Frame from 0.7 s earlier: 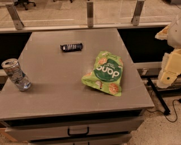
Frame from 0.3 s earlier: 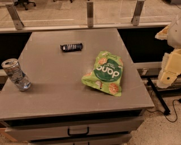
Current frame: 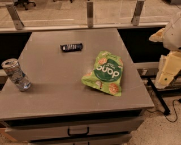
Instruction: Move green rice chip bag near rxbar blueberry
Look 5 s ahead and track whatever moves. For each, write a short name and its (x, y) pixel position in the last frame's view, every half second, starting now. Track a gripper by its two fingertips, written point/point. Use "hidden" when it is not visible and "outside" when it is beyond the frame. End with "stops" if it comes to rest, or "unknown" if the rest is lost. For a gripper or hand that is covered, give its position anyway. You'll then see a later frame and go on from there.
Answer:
green rice chip bag: (105, 74) (105, 74) (105, 74) (105, 74) (105, 74) (105, 74) (104, 74) (101, 73) (98, 71) (90, 60) (83, 46)
robot gripper with yellow fingers: (149, 39)/(157, 87) (127, 41)/(146, 84) (115, 43)/(140, 82) (107, 43)/(138, 80) (100, 44)/(135, 79) (97, 53)/(136, 83) (94, 62)/(127, 84) (92, 69)/(117, 82) (93, 69)/(111, 78) (86, 56)/(100, 65) (78, 40)/(87, 48)

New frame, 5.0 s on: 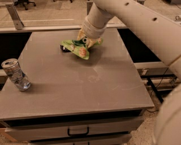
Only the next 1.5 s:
green rice chip bag: (83, 46) (83, 42) (88, 42) (88, 44)
robot gripper with yellow fingers: (78, 40)/(87, 48) (79, 36)/(87, 44) (82, 36)/(90, 44) (84, 28)/(99, 48)

